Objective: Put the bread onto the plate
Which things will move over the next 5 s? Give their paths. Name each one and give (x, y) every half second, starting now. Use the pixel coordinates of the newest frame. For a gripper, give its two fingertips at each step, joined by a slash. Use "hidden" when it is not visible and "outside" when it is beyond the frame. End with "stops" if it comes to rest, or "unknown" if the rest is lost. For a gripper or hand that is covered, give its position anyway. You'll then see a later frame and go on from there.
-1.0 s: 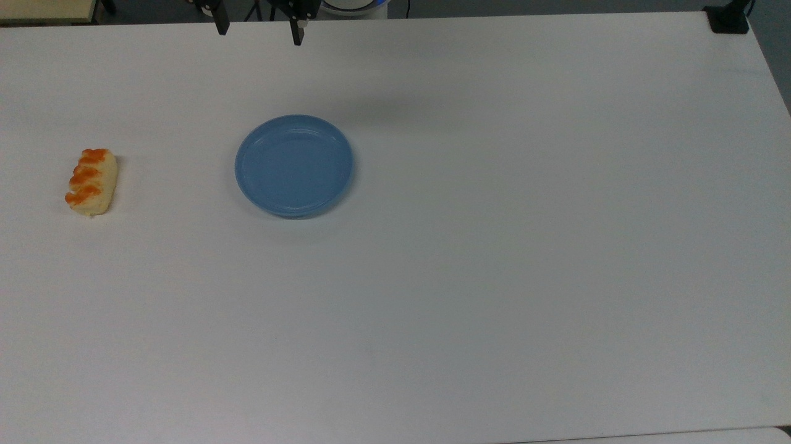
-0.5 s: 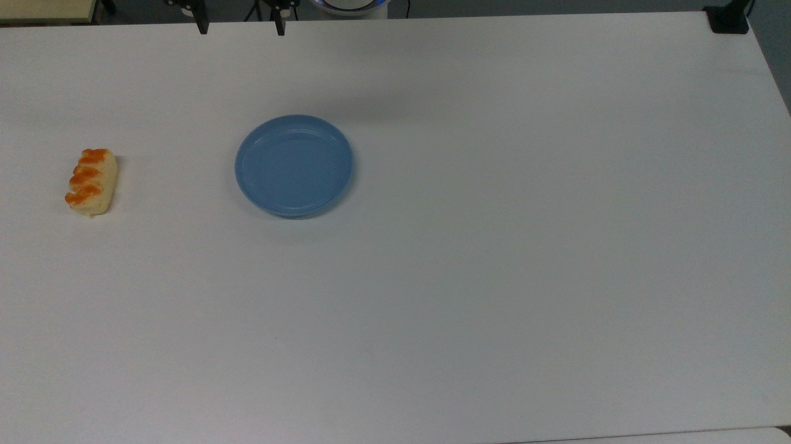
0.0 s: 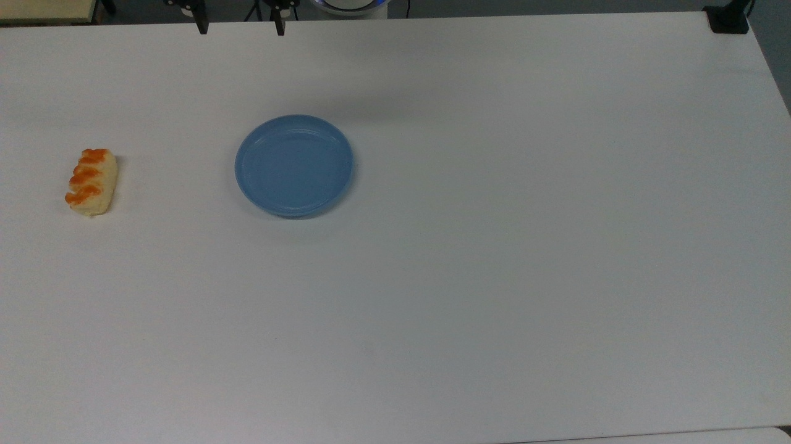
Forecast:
golden bread loaf: (91, 183) (91, 183) (91, 183) (91, 183) (91, 183) (93, 184) (101, 177) (150, 134) (257, 106) (293, 129) (298, 160)
gripper: (208, 30)/(277, 31) (123, 19)/(192, 23) (66, 86)/(131, 92) (55, 127)/(108, 137) (63, 168)/(114, 179) (78, 182)/(113, 188) (87, 180)/(100, 182) (134, 126)/(149, 125) (241, 97)/(257, 96) (281, 122)/(296, 122) (289, 163)/(303, 164)

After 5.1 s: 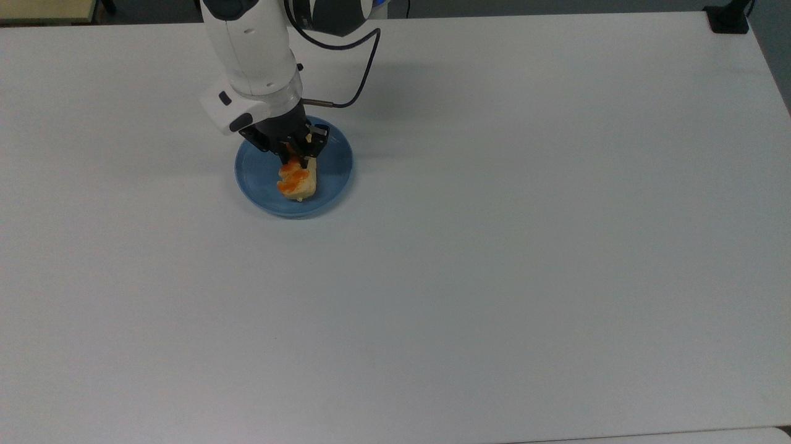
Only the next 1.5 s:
gripper: (288, 165)/(303, 166) (266, 161)/(313, 166) (222, 102)/(278, 110) outside

